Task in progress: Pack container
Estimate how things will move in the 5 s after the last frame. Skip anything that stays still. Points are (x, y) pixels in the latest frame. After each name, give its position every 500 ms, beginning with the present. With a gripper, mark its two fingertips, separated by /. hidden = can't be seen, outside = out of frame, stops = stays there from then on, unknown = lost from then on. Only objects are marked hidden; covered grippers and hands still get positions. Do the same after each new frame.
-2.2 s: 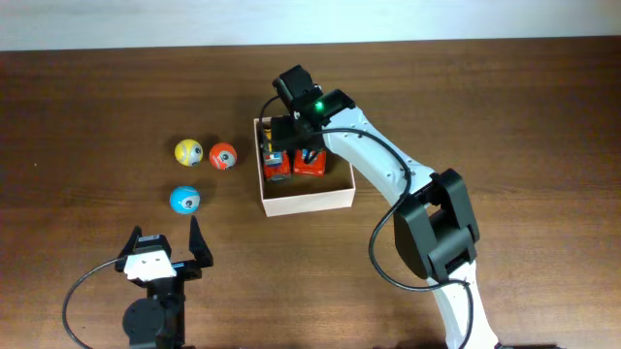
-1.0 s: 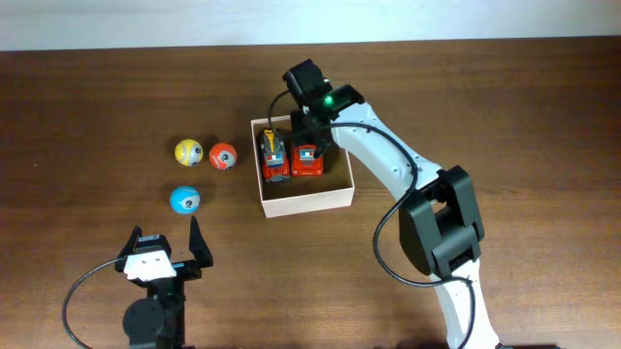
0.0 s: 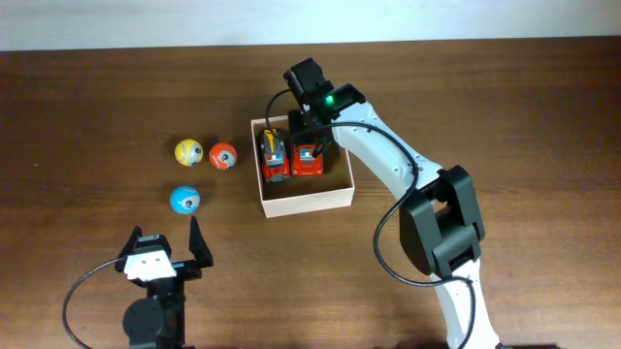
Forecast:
robot's right gripper: (300, 133)/(313, 132) (296, 133)/(309, 132) (299, 131)/(310, 130) (322, 124)/(322, 124) (326, 129)/(326, 129) (320, 140)/(320, 140) (314, 140)/(314, 140) (318, 135)/(318, 135) (322, 134)/(322, 134) (318, 156)/(318, 156) (307, 170)/(307, 170)

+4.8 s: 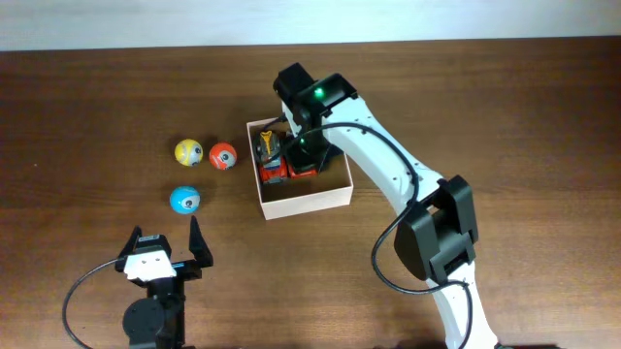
robot's right gripper: (306, 168)/(306, 168) (304, 169)/(304, 169) (300, 163)/(300, 163) (308, 170)/(308, 170) (340, 167)/(340, 167) (341, 175)/(341, 175) (312, 185)/(312, 185) (288, 161)/(288, 161) (278, 146)/(278, 146) (267, 129)/(267, 128) (264, 137)/(264, 137)

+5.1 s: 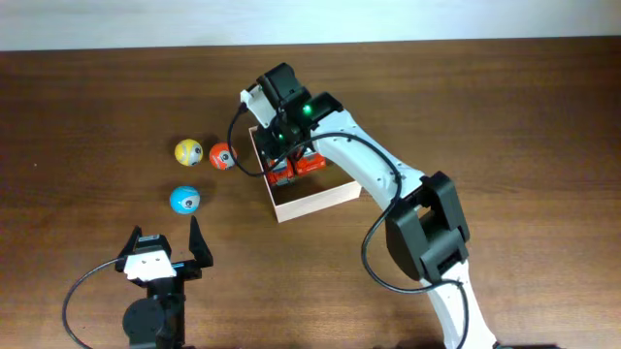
open cardboard box: (306, 164) (302, 162) (294, 158) stops
red toy truck with yellow crane: (277, 159) (273, 153) (270, 146) stops
robot's left gripper: (141, 227)/(193, 218) (141, 227)/(193, 218) (141, 227)/(193, 218) (141, 227)/(193, 218) (141, 227)/(193, 218) (141, 227)/(193, 218) (141, 227)/(192, 218) (147, 222)/(198, 215) (144, 176)/(195, 167) (169, 202)/(213, 193) (166, 206)/(211, 198)
robot's right gripper: (263, 138)/(263, 138) (257, 129)/(257, 129) (259, 116)/(259, 116) (261, 123)/(265, 121) (291, 75)/(337, 55) (457, 71)/(509, 86) (496, 85)/(546, 108) stops

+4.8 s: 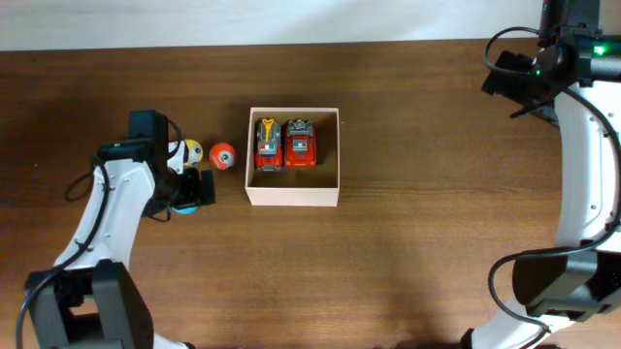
blue ball: (184, 200) (184, 200) (185, 200) (188, 195) (187, 188) hidden hidden hidden (293, 174) (319, 174) (317, 174)
robot's left gripper: (167, 207)/(212, 199) (170, 206)/(213, 198) (182, 211)/(208, 207) (187, 213)/(208, 209) (188, 181)/(209, 177) (261, 143)/(282, 148) (268, 157)/(289, 163) (261, 178)/(284, 183) (257, 174)/(290, 180) (254, 157)/(287, 164) (197, 132)/(236, 132)

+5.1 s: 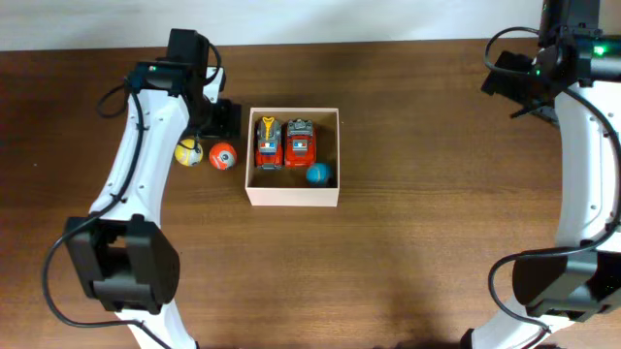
orange-red ball: (223, 156) (223, 156) (223, 156) (224, 157) (221, 147) (243, 142) (268, 145) (267, 165) (270, 172) (273, 176) (272, 178)
robot's left gripper: (198, 131)/(237, 132) (210, 152)/(246, 154) (210, 153)/(245, 154) (218, 160)/(238, 160) (214, 153)/(235, 154) (215, 134)/(238, 136) (266, 142)/(286, 149) (259, 163)/(283, 171) (252, 160)/(288, 174) (202, 128)/(245, 137) (159, 141)/(203, 139)

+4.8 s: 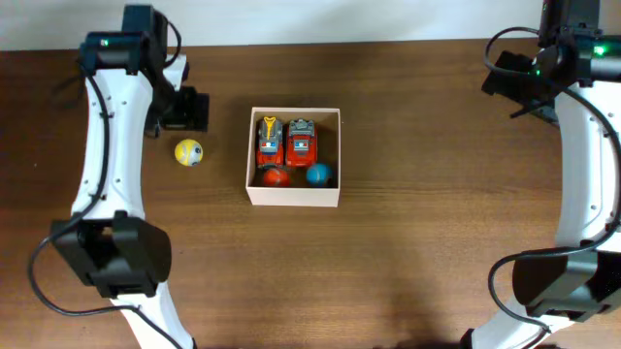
yellow ball: (188, 152) (188, 152) (188, 152) (189, 152) (192, 153) (196, 153) (209, 144) (255, 139) (281, 165) (294, 179) (295, 181)
robot's left gripper: (159, 126)/(206, 126) (163, 147)/(205, 144) (170, 153)/(210, 150) (174, 154)/(212, 151) (181, 152)/(206, 150) (189, 158)/(208, 156) (194, 135)/(215, 133) (259, 132)/(277, 142) (270, 154)/(290, 167) (265, 152)/(294, 171) (259, 145)/(296, 163)

